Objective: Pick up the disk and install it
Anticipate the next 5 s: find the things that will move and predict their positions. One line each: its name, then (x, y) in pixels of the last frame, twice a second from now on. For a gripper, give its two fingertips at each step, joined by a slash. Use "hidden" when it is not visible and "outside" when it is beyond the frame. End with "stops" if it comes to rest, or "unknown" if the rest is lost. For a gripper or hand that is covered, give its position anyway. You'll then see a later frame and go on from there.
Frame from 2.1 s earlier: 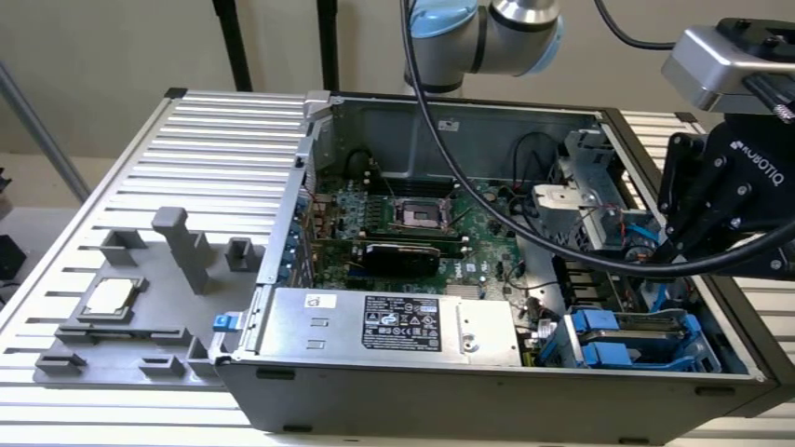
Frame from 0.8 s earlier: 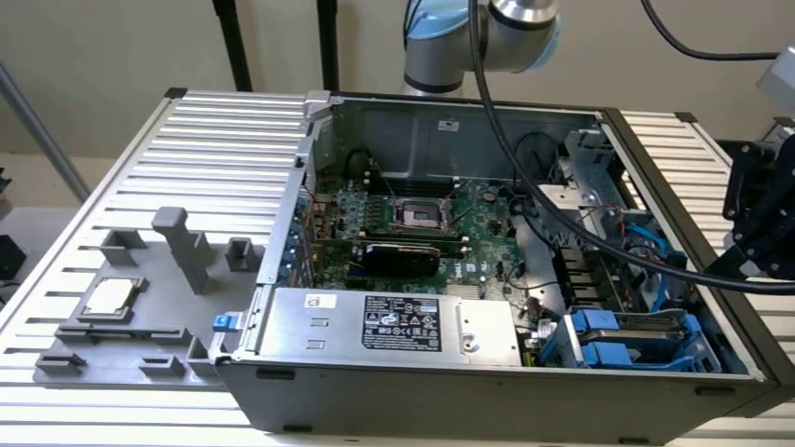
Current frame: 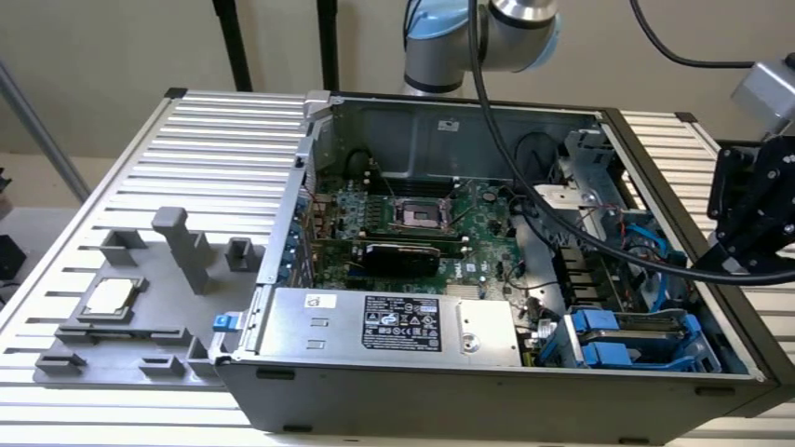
gripper: (710, 275)/(710, 276) (693, 275)/(694, 276) (671, 278)/(671, 278) (662, 280)/(662, 281) (654, 271)/(662, 285) (646, 260)/(658, 285) (636, 258)/(647, 283) (636, 261)/(647, 288) (642, 270)/(653, 298) (651, 280)/(663, 309) (667, 288)/(679, 317)

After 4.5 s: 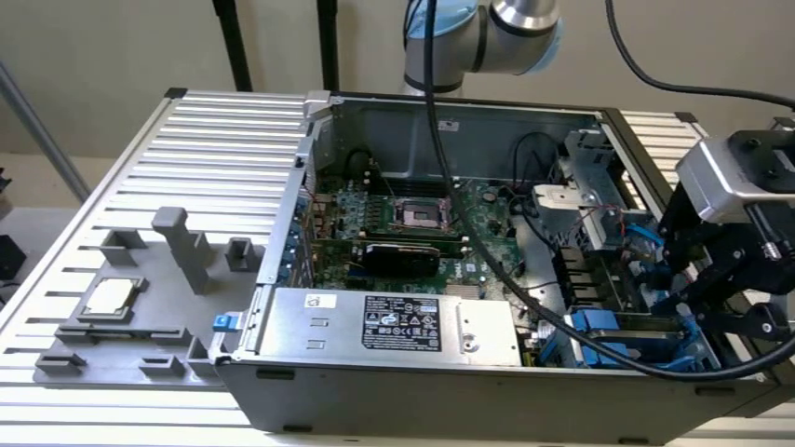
gripper: (651, 280)/(663, 309) (667, 288)/(679, 317) (680, 291)/(694, 321) (686, 292)/(700, 322) (686, 293)/(701, 323) (684, 294)/(700, 324) (684, 295)/(702, 325) (685, 296)/(703, 325) (684, 296)/(702, 325) (686, 300)/(698, 319) (689, 305)/(693, 312)

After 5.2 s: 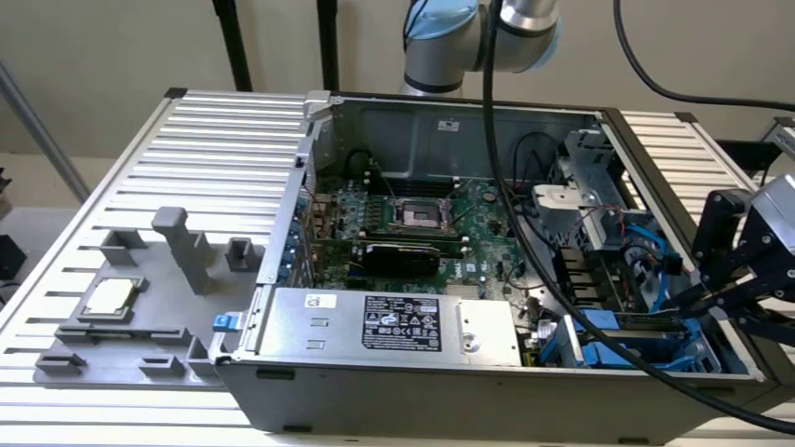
black cable connector with red wires: (668, 309) (658, 307) (650, 307) (645, 308) stops
gripper: (688, 305)/(692, 312) (675, 304)/(679, 311) (653, 302)/(657, 309) (652, 307)/(656, 314) (654, 311)/(658, 318) (653, 312)/(657, 319) (652, 310)/(655, 317) (653, 309)/(656, 316) stops

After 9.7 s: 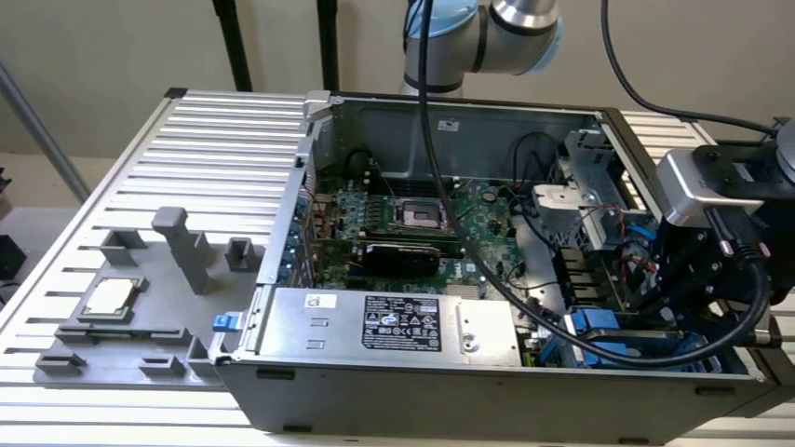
black cable connector with red wires: (637, 310) (635, 309) (633, 307) (629, 306) (623, 305) (618, 303) (612, 302) (611, 302) (611, 302) (614, 291) (619, 278)
gripper: (650, 312)/(652, 318) (650, 311)/(652, 318) (652, 306)/(656, 317) (657, 297)/(663, 312) (648, 295)/(654, 311) (626, 294)/(631, 310) (624, 294)/(629, 310) (624, 294)/(629, 310) (624, 294)/(629, 310) (624, 293)/(630, 308) (631, 272)/(636, 288)

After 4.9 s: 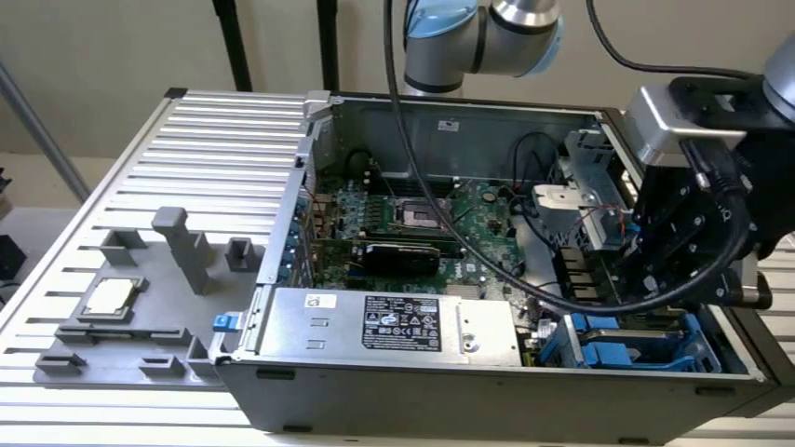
black cable connector with red wires: (617, 279) (623, 271) (629, 262) (635, 253) (641, 245) (639, 241) (638, 239) (642, 240) (645, 243) (648, 248) (651, 251)
gripper: (630, 278)/(635, 293) (637, 251)/(643, 266) (648, 240)/(654, 255) (657, 237)/(663, 252) (656, 235)/(662, 250) (651, 229)/(661, 251) (650, 227)/(660, 249) (653, 230)/(663, 252) (656, 233)/(666, 255) (661, 238)/(671, 260) (662, 242)/(673, 265)

